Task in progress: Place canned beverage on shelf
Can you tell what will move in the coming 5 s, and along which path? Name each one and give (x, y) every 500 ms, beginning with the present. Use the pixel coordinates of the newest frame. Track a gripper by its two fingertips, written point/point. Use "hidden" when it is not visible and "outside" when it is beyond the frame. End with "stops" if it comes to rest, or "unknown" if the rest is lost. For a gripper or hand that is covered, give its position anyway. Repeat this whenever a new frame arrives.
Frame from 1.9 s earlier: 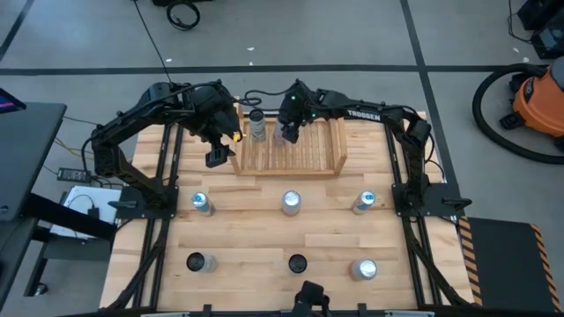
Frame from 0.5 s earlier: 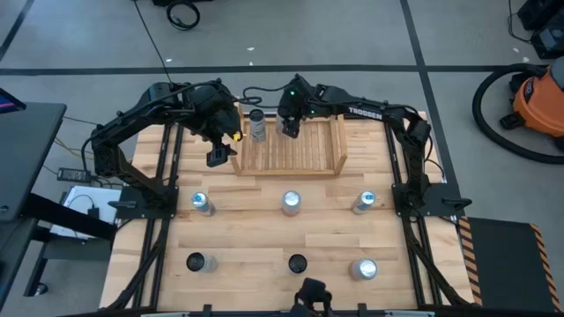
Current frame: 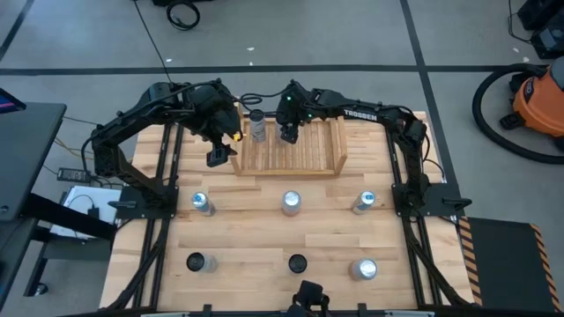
robot's right gripper: (281, 130)/(286, 117) (280, 129)/(285, 115) (281, 130)/(286, 116) (279, 130)/(283, 116) (278, 128)/(283, 112) (278, 126)/(282, 109) (275, 124)/(280, 106) (285, 127)/(289, 108) (289, 133)/(293, 114) (284, 161)/(284, 142) (293, 188)/(293, 165)

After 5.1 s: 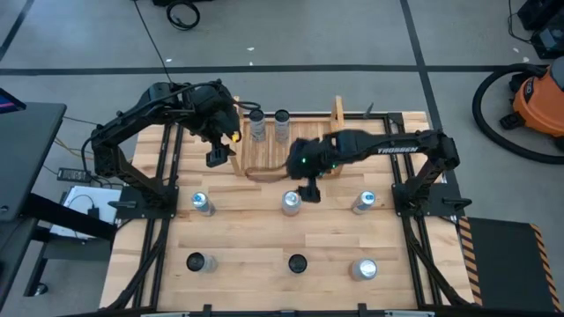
white and orange can: (291, 203) (291, 203) (290, 203) (290, 204) (290, 198) (290, 184) (291, 169) (299, 145) (303, 134) (305, 131) (305, 126)
robot's right gripper: (295, 192)/(294, 169) (293, 204)/(293, 182) (292, 211)/(292, 189) (291, 213)/(290, 192) (290, 212)/(290, 193) (290, 205)/(291, 188) (289, 179)/(291, 162) (297, 148)/(301, 133) (299, 132)/(304, 119) (302, 133)/(308, 121) (302, 128)/(308, 116)

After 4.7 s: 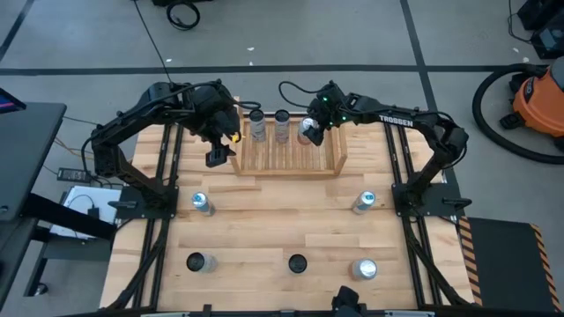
robot's right gripper: (303, 133)/(309, 121) (301, 123)/(308, 112) (301, 128)/(308, 117) (302, 129)/(309, 117) (301, 130)/(306, 118) (299, 132)/(305, 120) (300, 134)/(305, 120) (298, 133)/(303, 117) (298, 128)/(304, 111) (312, 133)/(318, 114) (329, 154)/(336, 135)

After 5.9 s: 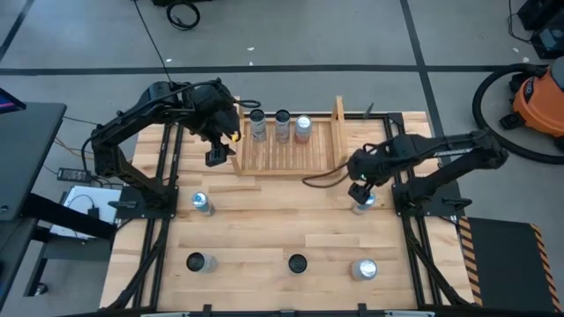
slim silver and blue can: (363, 203) (363, 203) (363, 203) hidden hidden hidden (337, 177) (325, 145) (323, 133) (322, 127) (323, 126)
robot's right gripper: (354, 193)/(368, 177) (362, 200)/(377, 183) (363, 208)/(377, 191) (362, 208)/(375, 192) (363, 207)/(372, 196) (355, 203)/(362, 192) (342, 179)/(349, 168) (328, 147)/(336, 136) (321, 132)/(330, 122) (320, 127)/(329, 118) (320, 126)/(330, 118)

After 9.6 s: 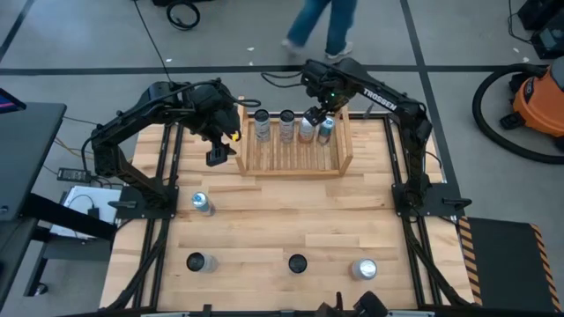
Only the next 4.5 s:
slim silver and teal can: (203, 203) (203, 203) (203, 203) (203, 203) (203, 203) (204, 204) (207, 205) (211, 205) (215, 206) (236, 181)
robot's left gripper: (234, 133)/(236, 153) (224, 139)/(226, 158) (208, 152)/(212, 169) (205, 162)/(210, 179) (194, 180)/(203, 195) (196, 193)/(204, 208) (199, 194)/(207, 209) (200, 195)/(206, 207) (209, 194)/(213, 207) (230, 170)/(232, 185)
robot's right gripper: (319, 120)/(331, 110) (319, 120)/(330, 107) (331, 121)/(343, 108) (330, 134)/(340, 118) (330, 137)/(340, 121) (329, 143)/(339, 127) (329, 144)/(338, 128) (329, 144)/(338, 128) (329, 145)/(338, 128) (321, 149)/(329, 132)

